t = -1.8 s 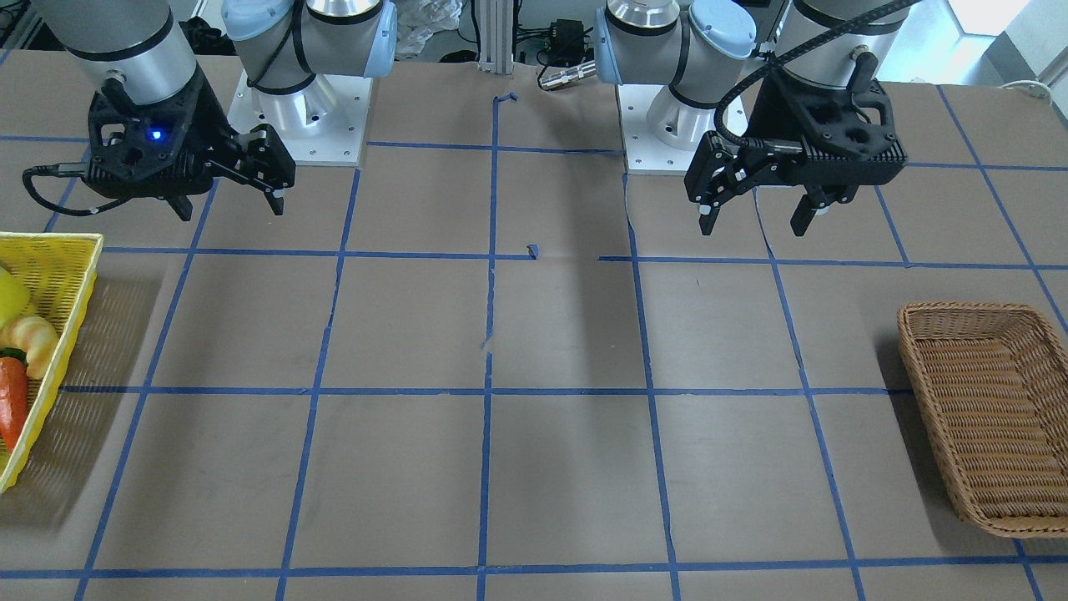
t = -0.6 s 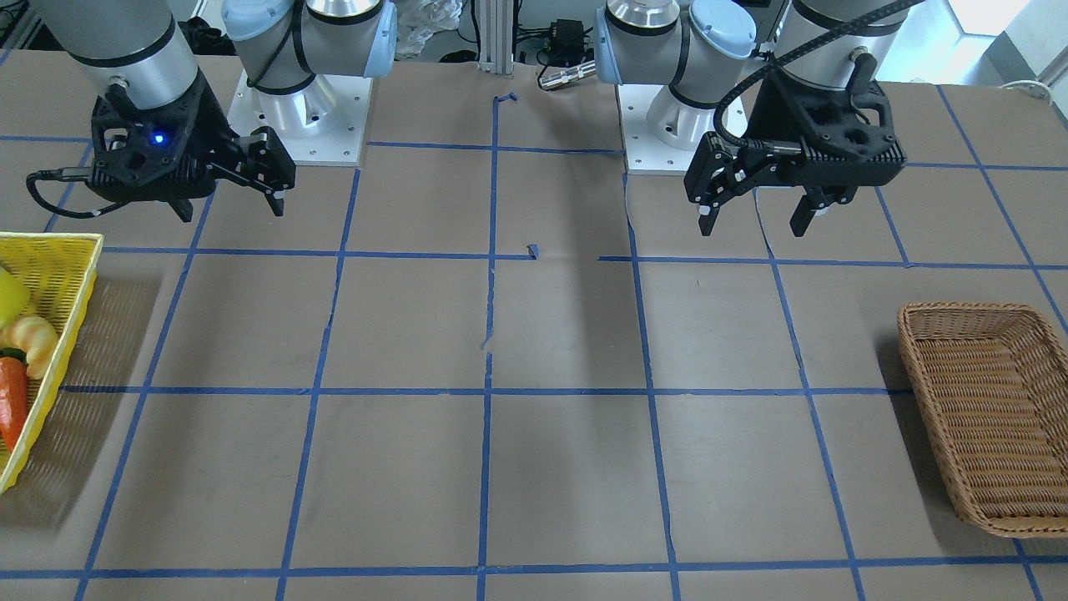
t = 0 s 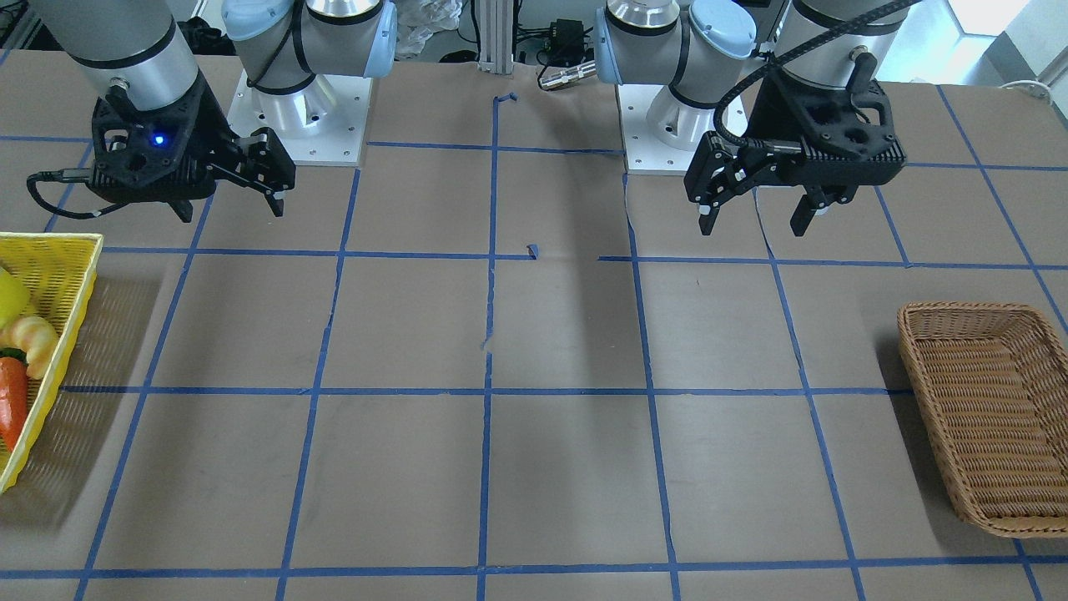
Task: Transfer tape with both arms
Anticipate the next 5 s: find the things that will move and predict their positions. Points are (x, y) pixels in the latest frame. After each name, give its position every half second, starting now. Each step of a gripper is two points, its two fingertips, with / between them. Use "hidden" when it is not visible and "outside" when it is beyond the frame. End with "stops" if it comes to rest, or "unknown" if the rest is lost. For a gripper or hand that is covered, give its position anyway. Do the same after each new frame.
yellow tape roll: (7, 297) (7, 297) (7, 297) (7, 297) (7, 297) (7, 297) (7, 297) hidden hidden hidden (158, 371)
robot's right gripper: (278, 211)/(194, 216) (278, 211)/(195, 216) (269, 218)/(185, 222) (146, 246)/(64, 238) (4, 279)/outside outside (13, 300)/outside outside outside outside (188, 373)/(173, 367)

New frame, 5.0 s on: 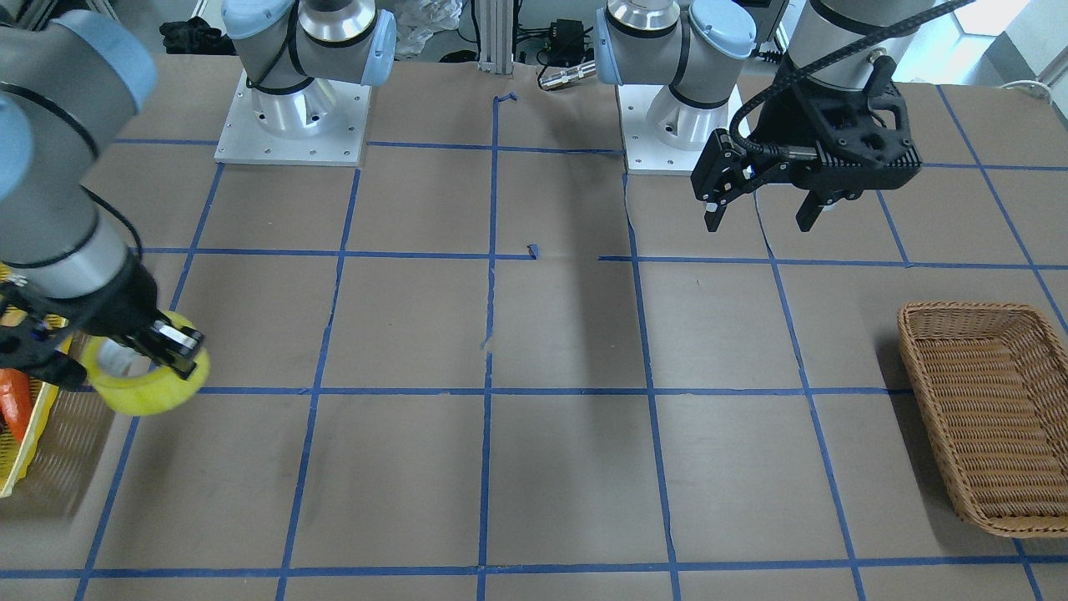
yellow tape roll: (145, 367) (341, 416) (446, 424) (483, 412) (486, 409) (485, 408) (484, 407) (484, 406) (482, 406) (556, 404) (657, 402)
robot's left gripper: (795, 227)/(712, 229) (796, 227)/(714, 229) (796, 229)/(714, 230) (789, 233)/(709, 234) (781, 252)/(702, 254) (748, 287)/(671, 286) (649, 363)/(577, 361) (559, 413)/(494, 413) (528, 427)/(479, 427) (512, 427)/(497, 428) (631, 423)/(615, 424)
robot's right gripper: (171, 367)/(156, 361) (389, 439)/(378, 428) (488, 453)/(479, 441) (504, 434)/(496, 422) (511, 434)/(492, 405) (453, 429)/(405, 383) (261, 365)/(191, 333) (253, 276)/(168, 253) (299, 259)/(212, 244) (307, 254)/(218, 254) (300, 250)/(212, 254)

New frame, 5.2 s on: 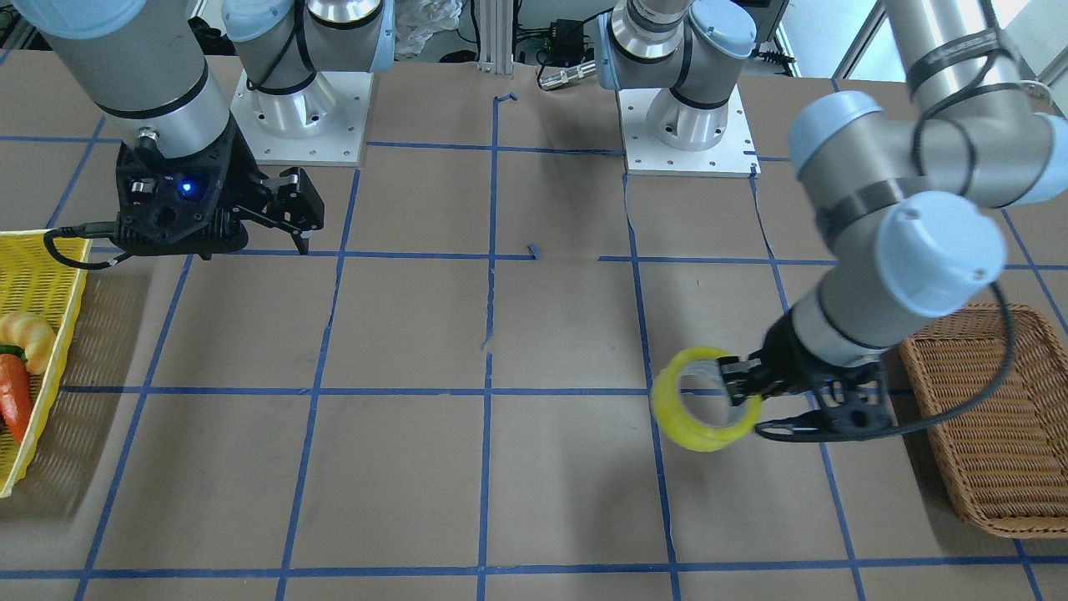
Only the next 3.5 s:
yellow tape roll: (706, 401) (833, 398) (960, 395) (1014, 396) (1001, 399) (991, 401) stops
robot's left gripper: (748, 406)/(732, 407) (971, 370)/(957, 369) (1056, 381)/(1042, 379) (1042, 410)/(1029, 408) (1020, 410)/(1007, 408) (1024, 414)/(998, 409) (1050, 393)/(982, 385) (927, 327)/(852, 328)

